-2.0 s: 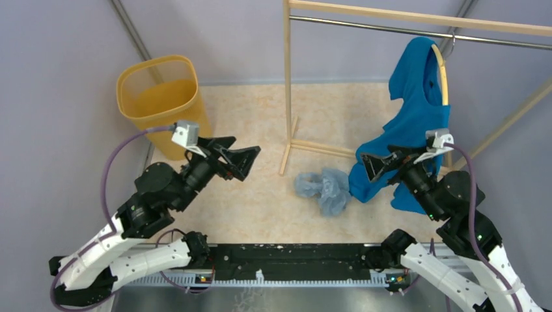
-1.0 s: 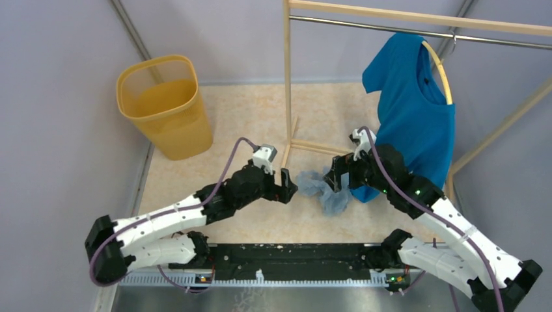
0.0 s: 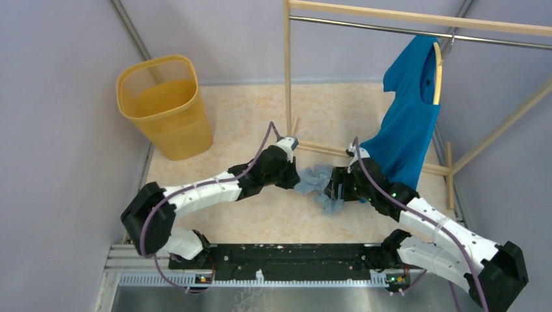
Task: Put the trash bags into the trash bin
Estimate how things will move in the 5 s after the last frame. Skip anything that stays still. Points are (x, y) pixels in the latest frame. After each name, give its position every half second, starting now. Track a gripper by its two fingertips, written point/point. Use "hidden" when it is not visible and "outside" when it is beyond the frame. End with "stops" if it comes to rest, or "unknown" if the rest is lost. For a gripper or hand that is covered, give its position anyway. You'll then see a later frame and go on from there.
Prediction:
pale blue trash bag: (322, 186) (294, 171) (290, 172) (286, 172) (278, 167) (286, 175) (304, 179) (312, 179) (316, 176) (318, 174) (321, 175)
robot's left gripper: (299, 179)/(299, 179) (272, 162)/(272, 162) (269, 163)/(269, 163) (270, 161)/(270, 161) (270, 154)/(270, 154) (289, 162)/(289, 162) (288, 165)/(308, 176) (263, 173)/(283, 178) (274, 185)/(287, 185) (283, 169)/(299, 167) (294, 165)/(301, 165)
robot's right gripper: (325, 190)/(341, 189) (323, 182)/(333, 182) (315, 184)/(333, 180) (297, 190)/(316, 181) (286, 188)/(309, 176) (292, 193)/(306, 189) (318, 185)/(338, 183) (315, 173)/(338, 167) (325, 180)/(342, 178) stops

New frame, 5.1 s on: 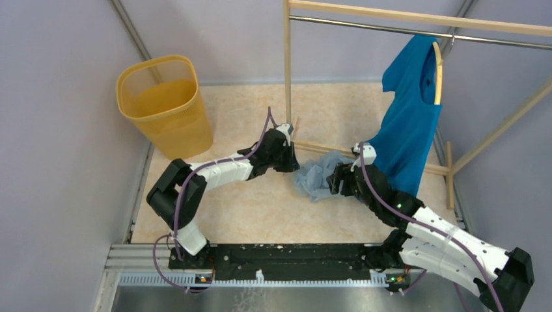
pale blue trash bag: (322, 175) (298, 169) (293, 182) (278, 170) (272, 167) (263, 179) (265, 178) (264, 178) (265, 177) (269, 167) (268, 125)
robot's left gripper: (296, 166)/(298, 166) (268, 154)/(268, 154) (260, 170)/(260, 170) (261, 168)/(261, 168) (245, 161)/(245, 161) (238, 170)/(238, 170) (236, 171)/(236, 171) (236, 172)/(236, 172) (232, 176)/(232, 176) (240, 128)/(240, 128) (244, 164)/(244, 164)
robot's right gripper: (328, 177)/(345, 176) (327, 176)/(348, 173) (291, 169)/(304, 164) (261, 179)/(270, 175) (277, 179)/(295, 167) (303, 171)/(319, 164) (289, 167)/(300, 160) (279, 172)/(288, 166) (286, 165)/(286, 165) (284, 148)/(284, 148) (288, 154)/(288, 154)

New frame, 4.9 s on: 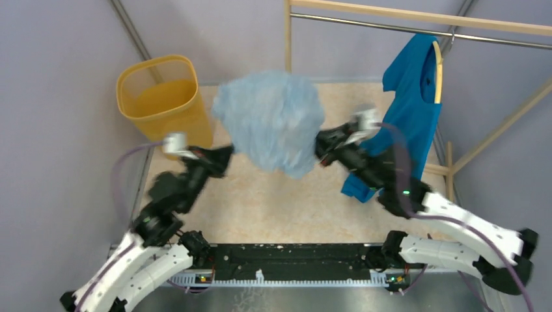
pale blue trash bag: (271, 119) (254, 153) (261, 160) (259, 103) (266, 164) (266, 68) (263, 157) (270, 137) (276, 145) (228, 176) (245, 193)
robot's left gripper: (234, 145)/(234, 145) (223, 90)/(223, 90) (236, 188)/(236, 188) (172, 107)/(172, 107) (222, 182)/(222, 182) (157, 116)/(157, 116) (212, 176)/(212, 176) (180, 129)/(180, 129) (199, 159)/(199, 159) (250, 127)/(250, 127) (287, 150)/(287, 150)
robot's right gripper: (299, 133)/(299, 133) (277, 96)/(277, 96) (299, 194)/(299, 194) (340, 101)/(340, 100) (308, 195)/(309, 195) (347, 103)/(347, 103) (307, 192)/(307, 192) (336, 124)/(336, 123) (304, 188)/(305, 188) (293, 156)/(293, 155) (296, 163)/(298, 161)

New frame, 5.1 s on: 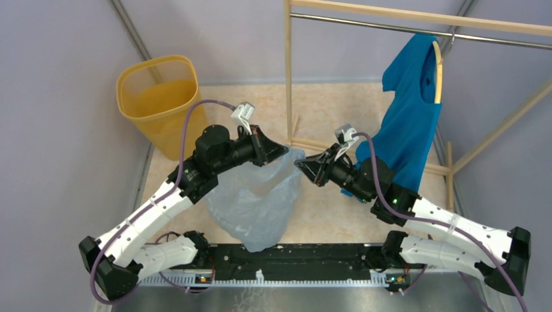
pale blue trash bag: (255, 196) (265, 197) (266, 196) (284, 196) (308, 196) (321, 194) (327, 189) (329, 188) (331, 184) (334, 176) (338, 165)
yellow trash bin: (166, 107) (166, 107) (166, 107) (166, 107) (166, 107) (166, 107) (164, 110) (163, 120) (194, 132) (223, 149) (224, 155)
robot's left gripper: (288, 149)/(288, 149) (290, 149)/(290, 149) (291, 150)/(291, 150) (231, 121)/(259, 123) (196, 84)/(224, 85) (180, 88)/(206, 87) (189, 94)/(204, 94) (201, 96)/(201, 96) (226, 115)/(226, 115) (255, 149)/(255, 149) (262, 160)/(263, 160)
robot's right gripper: (295, 161)/(297, 159) (283, 166)/(297, 155) (278, 159)/(285, 154) (301, 163)/(301, 163) (330, 164)/(330, 164) (336, 160)/(336, 160) (339, 157)/(339, 157) (344, 153)/(344, 153) (351, 150)/(351, 150) (361, 142)/(361, 142) (377, 130)/(377, 130)

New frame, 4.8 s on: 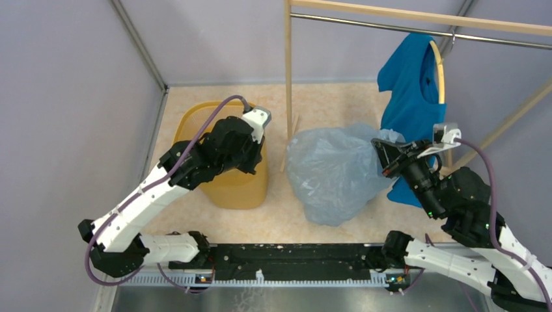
pale blue trash bag: (337, 171) (339, 154) (301, 108) (231, 108) (210, 119) (233, 112) (233, 105) (230, 105) (219, 107) (220, 115) (225, 125)
robot's left gripper: (260, 158)/(260, 158) (262, 153)/(281, 166) (215, 141)/(240, 159) (178, 140)/(205, 159) (167, 139)/(195, 151) (189, 131)/(219, 134) (224, 144)/(243, 148) (261, 148)/(274, 167) (251, 152)/(259, 153) (246, 142)/(270, 157) (213, 80)/(248, 86)
robot's right gripper: (373, 138)/(373, 138) (363, 108)/(363, 108) (298, 42)/(298, 42) (226, 41)/(227, 40) (214, 67)/(214, 67) (263, 65)/(263, 65) (243, 55)/(243, 55) (241, 56)/(241, 56) (229, 68)/(230, 68) (233, 92)/(233, 92) (248, 108)/(248, 108)

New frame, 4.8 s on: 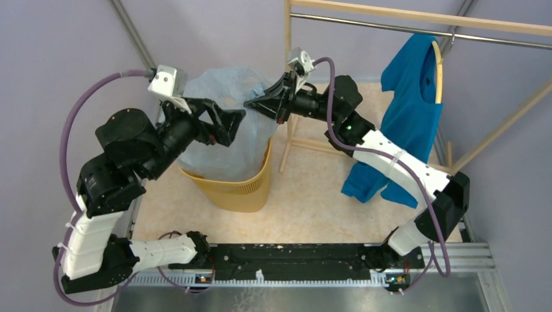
pale blue trash bag: (226, 123) (223, 129) (225, 134) (228, 140) (229, 142) (232, 138) (232, 138) (231, 140) (239, 147) (245, 152) (246, 150)
yellow trash bin: (227, 157) (227, 157) (227, 157) (227, 157) (227, 157) (227, 157) (227, 157) (227, 157) (236, 159) (243, 161) (244, 162)
robot's left gripper: (214, 101)/(245, 110) (184, 65)/(216, 62) (194, 99)/(215, 94) (223, 125)/(236, 125) (202, 114)/(227, 112) (193, 139)/(214, 136) (207, 141)/(230, 139) (167, 129)/(195, 120) (190, 146)/(202, 141) (202, 142)/(214, 134) (213, 131)/(233, 138)
robot's right gripper: (243, 103)/(243, 103) (251, 114)/(251, 114) (251, 122)/(251, 121) (247, 123)/(247, 123) (244, 122)/(244, 122) (244, 120)/(244, 119) (240, 102)/(240, 102) (248, 116)/(248, 116) (225, 141)/(225, 141) (238, 144)/(238, 143) (239, 137)/(240, 136)

